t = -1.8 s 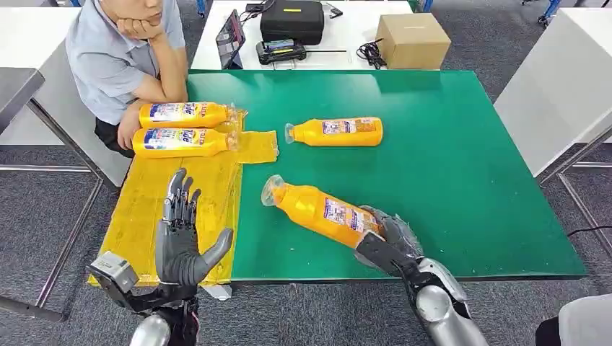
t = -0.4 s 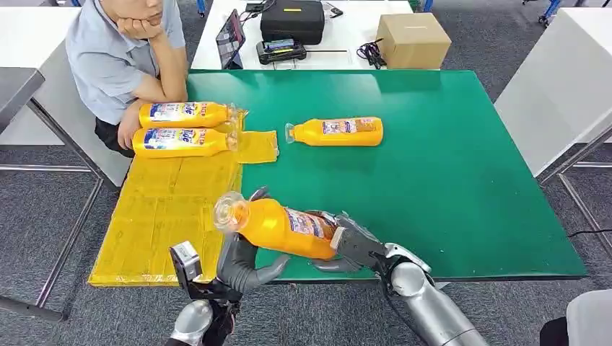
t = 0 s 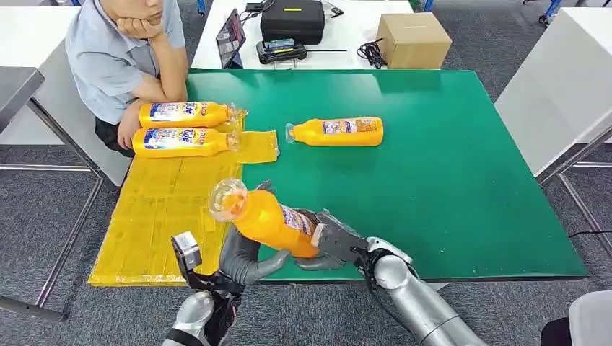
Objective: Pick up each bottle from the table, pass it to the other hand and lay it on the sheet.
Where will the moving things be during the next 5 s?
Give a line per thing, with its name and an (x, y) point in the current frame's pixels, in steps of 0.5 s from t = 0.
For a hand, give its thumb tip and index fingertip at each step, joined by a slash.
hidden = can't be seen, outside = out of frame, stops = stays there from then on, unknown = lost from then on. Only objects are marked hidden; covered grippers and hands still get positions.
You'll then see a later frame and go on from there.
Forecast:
orange detergent bottle: (269, 221) (274, 218) (275, 219) (281, 212) (267, 205) (254, 199) (239, 205) (217, 205) (212, 203) stops
left robot hand: (287, 252)/(269, 182) (276, 244)/(251, 202) (282, 244)/(253, 202) (288, 240)/(252, 195) (278, 229)/(252, 181) (270, 221)/(256, 170) (260, 223)/(260, 180) (241, 222)/(243, 186) (236, 221)/(239, 186) stops
right robot hand: (295, 261)/(295, 210) (286, 265)/(295, 216) (284, 265)/(298, 218) (283, 266)/(302, 223) (292, 253)/(294, 218) (299, 243)/(288, 214) (300, 241)/(289, 214) (297, 236)/(284, 208) stops

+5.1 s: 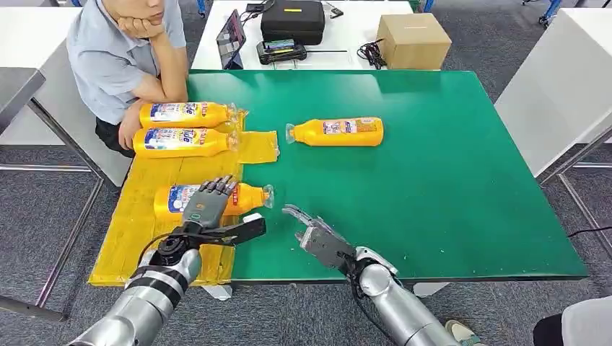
orange detergent bottle: (211, 200) (210, 200) (210, 200) (210, 200) (210, 200) (204, 191) (198, 181) (187, 171) (182, 166) stops
orange detergent bottle: (337, 132) (337, 132) (337, 132) (346, 131) (354, 213) stops
left robot hand: (232, 219)/(236, 181) (235, 216)/(234, 161) (236, 205)/(205, 150) (221, 223)/(164, 172) (245, 242)/(200, 188) (260, 251)/(221, 188) (276, 260)/(242, 187) (286, 265)/(254, 189) (288, 269)/(259, 193) (289, 271)/(261, 195) (290, 272)/(262, 197)
right robot hand: (296, 236)/(283, 207) (302, 239)/(287, 206) (301, 238)/(283, 202) (406, 232)/(415, 178) (419, 243)/(465, 203) (399, 238)/(429, 193) (379, 234)/(394, 184) (367, 235)/(369, 189) (364, 236)/(360, 189) (365, 235)/(361, 187) (370, 231)/(366, 183)
human hand on the right: (159, 21)/(153, 22) (176, 23)/(172, 23) (267, 41)/(278, 35) (317, 123)/(319, 129) (308, 207)/(324, 220) (267, 191)/(282, 201) (227, 175)/(239, 182) (197, 137)/(209, 142) (155, 49)/(155, 50) (150, 10)/(141, 9) (161, 17)/(152, 18)

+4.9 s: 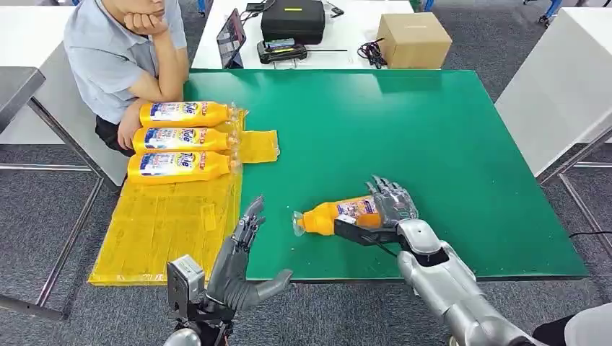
orange detergent bottle: (353, 214) (351, 212) (358, 205) (346, 200) (295, 193) (270, 203) (250, 210) (246, 207) (243, 204) (237, 205) (230, 209)
left robot hand: (291, 272)/(262, 197) (289, 270)/(263, 195) (293, 270)/(268, 195) (284, 254)/(253, 189) (274, 248)/(251, 205) (273, 236)/(246, 193) (272, 225)/(241, 184) (271, 221)/(235, 190) (268, 219)/(226, 191) (256, 223)/(230, 189) (243, 231)/(246, 187)
right robot hand: (370, 231)/(367, 183) (368, 230)/(363, 186) (375, 224)/(373, 189) (366, 230)/(367, 189) (316, 227)/(318, 184) (293, 239)/(294, 193) (273, 248)/(274, 200) (269, 249)/(270, 196) (273, 247)/(276, 193) (288, 241)/(291, 197) (294, 243)/(296, 200)

